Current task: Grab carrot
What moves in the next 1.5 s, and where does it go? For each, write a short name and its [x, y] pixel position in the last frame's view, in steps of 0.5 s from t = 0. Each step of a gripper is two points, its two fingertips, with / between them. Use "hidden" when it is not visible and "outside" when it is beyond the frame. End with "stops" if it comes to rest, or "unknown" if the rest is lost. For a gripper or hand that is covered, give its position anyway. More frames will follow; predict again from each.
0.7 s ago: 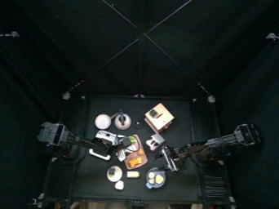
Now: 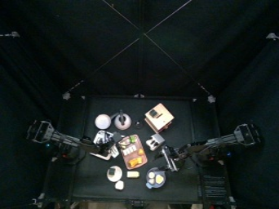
left gripper: [114, 136]/[118, 146] [106, 136]/[109, 145] [103, 137]/[107, 145] [101, 139]/[107, 146]

